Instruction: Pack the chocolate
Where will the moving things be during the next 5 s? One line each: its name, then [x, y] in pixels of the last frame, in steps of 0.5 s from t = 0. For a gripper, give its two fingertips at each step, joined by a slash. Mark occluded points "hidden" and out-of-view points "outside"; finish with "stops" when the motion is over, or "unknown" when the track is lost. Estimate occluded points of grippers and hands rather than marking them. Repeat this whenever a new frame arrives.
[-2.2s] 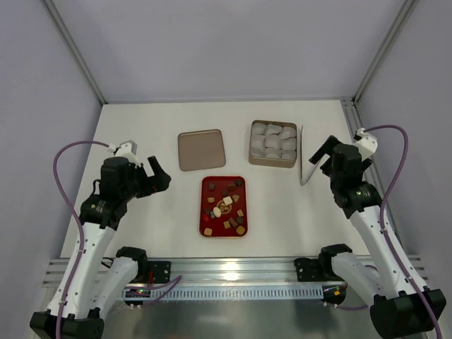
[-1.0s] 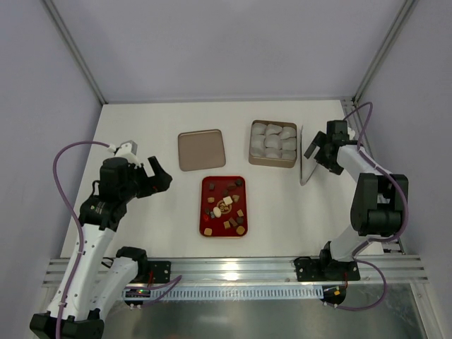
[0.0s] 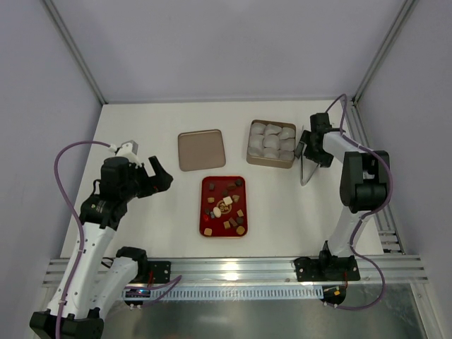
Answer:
metal tongs: [311, 155] [308, 155] [308, 155] [310, 154] [313, 147] [307, 149] [274, 163] [252, 185] [245, 202] [244, 207] [245, 209]
robot's right gripper: [300, 158]/[320, 166] [298, 162]/[317, 167] [298, 162]/[315, 168] [303, 163]/[315, 167] [307, 152]/[319, 157] [306, 151]/[317, 155] [269, 169]/[279, 170] [244, 202]/[253, 199] [244, 211]/[253, 207] [244, 214]/[253, 210] [245, 217]/[252, 213]

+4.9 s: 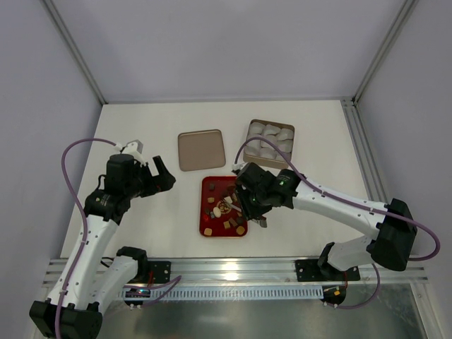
metal tongs: [244, 210] [246, 208] [258, 176] [267, 147] [265, 136] [264, 137] [263, 140] [257, 164] [253, 196] stops
white square chocolate: [227, 201] [232, 199] [245, 163] [255, 132] [256, 128] [256, 130] stops
robot's right gripper: [244, 217]/[252, 213] [246, 216]/[252, 213] [248, 204]/[254, 201] [264, 152]/[271, 151] [262, 139]/[269, 139] [261, 140]/[268, 141] [261, 140]/[269, 140] [261, 152]/[269, 151] [251, 203]/[259, 200] stops

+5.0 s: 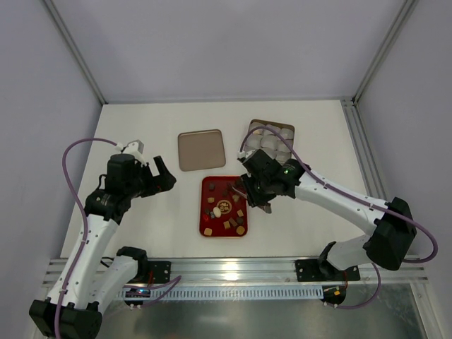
metal tongs: [251, 196] [249, 197] [248, 196] [253, 185] [269, 155] [278, 140] [278, 140] [277, 140] [280, 132] [261, 165] [244, 194]
brown rectangular chocolate: [232, 187] [232, 187] [233, 185] [239, 174] [257, 141] [270, 130] stops
robot's right gripper: [249, 203]/[257, 200] [248, 203]/[256, 200] [247, 202]/[253, 200] [250, 195]/[256, 193] [270, 155]/[276, 154] [277, 145]/[282, 146] [277, 143]/[282, 143] [275, 143]/[281, 144] [276, 137]/[284, 138] [251, 186]/[259, 184] [243, 202]/[251, 199]

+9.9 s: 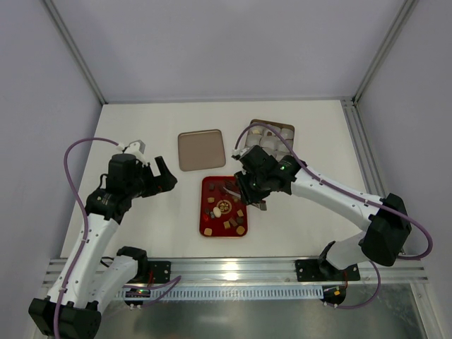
metal tongs: [244, 195] [243, 196] [243, 196] [244, 195] [246, 194] [260, 169] [283, 145] [290, 141] [286, 143] [282, 147] [248, 187]
dark chocolate piece: [227, 189] [227, 189] [227, 188] [227, 186] [229, 184] [246, 157] [274, 133] [284, 133] hidden hidden [286, 138]
robot's right gripper: [242, 202]/[250, 199] [242, 204]/[249, 200] [243, 204]/[249, 201] [244, 200]/[250, 197] [246, 199]/[251, 197] [259, 177]/[265, 176] [282, 150]/[288, 150] [289, 145]/[295, 146] [289, 144]/[298, 145] [280, 150]/[288, 151] [247, 196]/[254, 192]

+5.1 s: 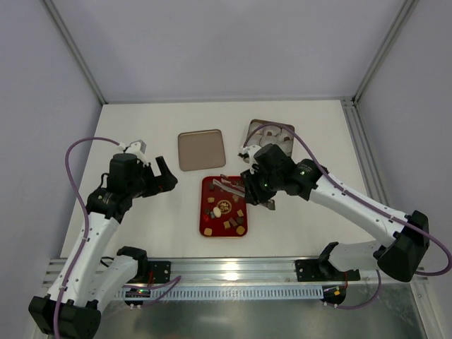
metal tongs: [244, 192] [239, 207] [237, 205] [235, 203] [235, 202] [235, 202] [236, 199] [242, 190] [251, 173] [260, 155] [267, 143]
caramel square chocolate: [210, 200] [210, 200] [212, 199] [213, 199] [214, 196] [215, 195] [215, 192] [220, 182] [234, 164] [248, 147] [258, 134]
robot's right gripper: [246, 200]/[253, 195] [241, 213]/[247, 207] [239, 211]/[245, 205] [237, 210]/[243, 204] [237, 210]/[242, 204] [237, 209]/[241, 205] [238, 205]/[242, 201] [245, 195]/[250, 192] [267, 163]/[273, 161] [266, 153]/[272, 153] [265, 147]/[271, 146]

